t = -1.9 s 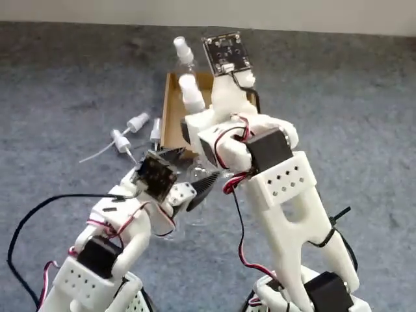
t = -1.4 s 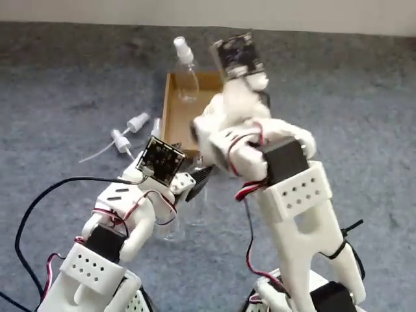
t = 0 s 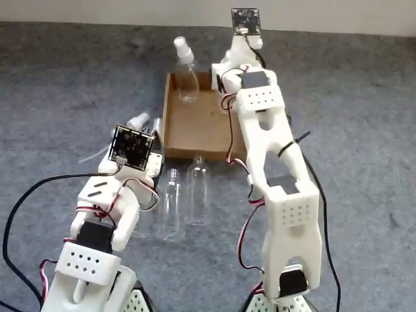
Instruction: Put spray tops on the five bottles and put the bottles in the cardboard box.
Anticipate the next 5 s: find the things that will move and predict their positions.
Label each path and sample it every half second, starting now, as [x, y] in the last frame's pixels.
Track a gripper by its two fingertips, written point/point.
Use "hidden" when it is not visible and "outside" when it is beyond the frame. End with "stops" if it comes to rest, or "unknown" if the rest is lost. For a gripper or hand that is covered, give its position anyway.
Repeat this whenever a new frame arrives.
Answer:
clear plastic bottle: [198, 192] [198, 192] [198, 192] [198, 192] [198, 192] [198, 192] [198, 192] [202, 193] [213, 196] [223, 199] [228, 200]
clear plastic bottle: [172, 206] [172, 206] [172, 206] [172, 206] [172, 206] [172, 206] [172, 206] [173, 206] [176, 206] [180, 206] [181, 206]
left gripper: [144, 130]/[157, 131] [144, 130]/[157, 131] [144, 130]/[157, 131] [144, 130]/[157, 131] [144, 130]/[157, 131] [87, 118]/[104, 118] [40, 128]/[61, 130] [28, 151]/[48, 155] [40, 147]/[59, 151] [52, 143]/[71, 148] [62, 141]/[79, 147]
right gripper: [219, 79]/[241, 78] [219, 79]/[244, 78] [218, 79]/[250, 78] [218, 66]/[254, 66] [231, 70]/[268, 70] [228, 96]/[263, 94] [200, 150]/[230, 141] [192, 184]/[217, 174] [227, 186]/[253, 179] [262, 188]/[290, 184] [256, 191]/[283, 187]

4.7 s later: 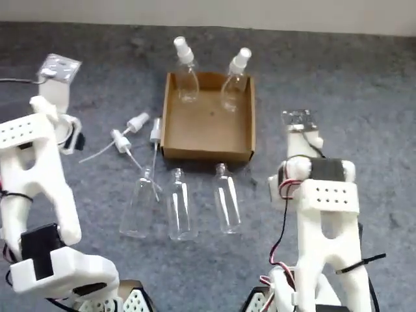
clear plastic bottle: [227, 200] [229, 200] [235, 201] [259, 201] [282, 200] [300, 200] [299, 199] [301, 197] [299, 190] [290, 179] [282, 168]
white spray top with tube: [125, 131] [125, 131] [125, 131] [124, 131] [124, 131] [124, 131] hidden hidden [99, 156] [101, 160] [103, 164]
left gripper: [57, 142]/[75, 147] [64, 141]/[82, 147] [74, 140]/[91, 146] [93, 133]/[108, 140] [113, 126]/[124, 133] [126, 118]/[135, 126] [114, 107]/[124, 114] [103, 122]/[113, 128] [98, 143]/[109, 147] [99, 145]/[110, 149] [101, 147]/[112, 150]
right gripper: [276, 189]/[304, 187] [242, 193]/[270, 188] [219, 197]/[246, 190] [244, 200]/[270, 196] [268, 203]/[293, 203] [287, 205]/[311, 208] [287, 205]/[311, 208] [289, 201]/[313, 203] [287, 190]/[311, 191] [275, 172]/[301, 171] [263, 154]/[291, 152]

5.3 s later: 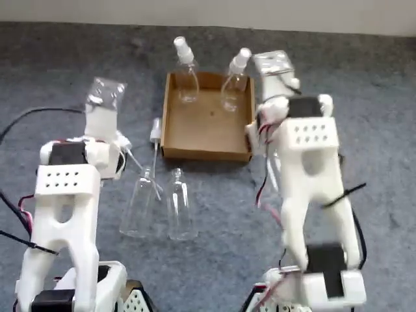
clear plastic bottle: [276, 162] [215, 180] [181, 205] [176, 209] [183, 204] [189, 202] [197, 200] [201, 197] [202, 199] [189, 211] [193, 183]
white spray top with tube: [104, 166] [92, 148] [95, 131] [110, 136] [133, 147] [165, 165] [179, 162] [188, 159] [190, 161] [174, 176] [182, 146]
left gripper: [101, 148]/[113, 151] [81, 108]/[98, 106] [72, 98]/[93, 91] [88, 108]/[108, 99] [114, 123]/[133, 115] [148, 142]/[166, 142] [158, 148]/[178, 153] [162, 155]/[185, 159] [126, 149]/[151, 147] [132, 126]/[155, 125] [138, 136]/[160, 138]
right gripper: [256, 143]/[285, 140] [194, 170]/[220, 158] [161, 199]/[186, 184] [155, 204]/[180, 188] [159, 196]/[186, 181] [163, 194]/[192, 179] [173, 190]/[202, 176] [181, 184]/[210, 172] [178, 181]/[211, 172] [166, 196]/[196, 185] [171, 166]/[202, 157]

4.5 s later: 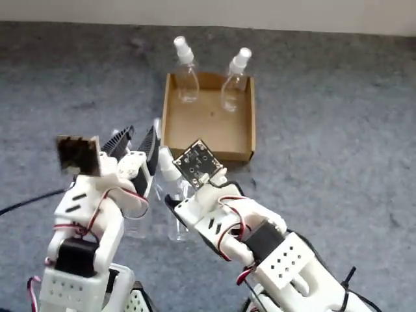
clear plastic bottle: [189, 211] [193, 183] [197, 155] [198, 133] [191, 132] [189, 136] [190, 147] [189, 154] [181, 131] [183, 112] [184, 115]
white spray top with tube: [174, 176] [182, 146] [190, 115] [194, 90] [186, 89] [183, 93] [187, 104] [199, 117] [194, 102] [181, 80] [180, 87]
left gripper: [132, 126]/[155, 125] [138, 136]/[160, 138] [143, 147]/[166, 152] [151, 155]/[176, 165] [162, 158]/[197, 173] [159, 156]/[196, 174] [157, 157]/[202, 177] [156, 154]/[200, 170] [124, 140]/[164, 147] [79, 123]/[115, 122] [78, 123]/[113, 122]
right gripper: [166, 196]/[196, 185] [171, 166]/[202, 157] [176, 136]/[208, 129] [177, 112]/[211, 106] [169, 113]/[203, 106] [167, 116]/[201, 109] [169, 122]/[204, 115] [176, 126]/[211, 122] [172, 111]/[204, 109] [166, 98]/[194, 91] [166, 106]/[194, 98]

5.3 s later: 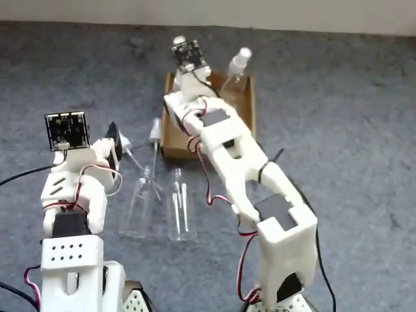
clear plastic bottle: [184, 114] [183, 109] [184, 106] [184, 105] [185, 103] [185, 101] [185, 101] [188, 103] [191, 108] stops
white spray top with tube: [181, 86] [178, 80] hidden hidden hidden hidden hidden hidden [194, 75] hidden hidden
right gripper: [167, 105]/[194, 97] [166, 102]/[193, 95] [165, 101]/[193, 94] [166, 101]/[194, 94] [166, 95]/[194, 87] [166, 90]/[194, 83] [165, 90]/[195, 83] [172, 93]/[201, 86] [175, 96]/[205, 89] [174, 97]/[204, 90] [174, 98]/[203, 92]

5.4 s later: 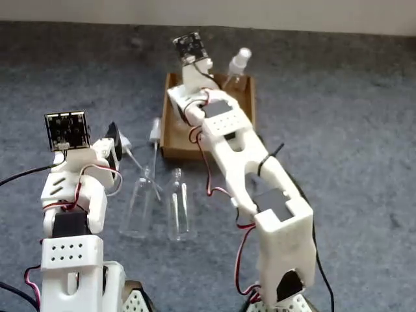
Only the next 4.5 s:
clear plastic bottle: [190, 106] [190, 105] [190, 103] [190, 102] [189, 102] [187, 100] [193, 114] stops
white spray top with tube: hidden hidden [198, 68] hidden hidden [189, 64] hidden hidden hidden hidden
right gripper: [174, 99]/[202, 93] [174, 98]/[202, 91] [173, 98]/[202, 91] [172, 98]/[202, 91] [172, 96]/[201, 89] [169, 85]/[200, 79] [171, 95]/[201, 86] [170, 100]/[198, 90] [170, 98]/[200, 89] [170, 96]/[201, 88]

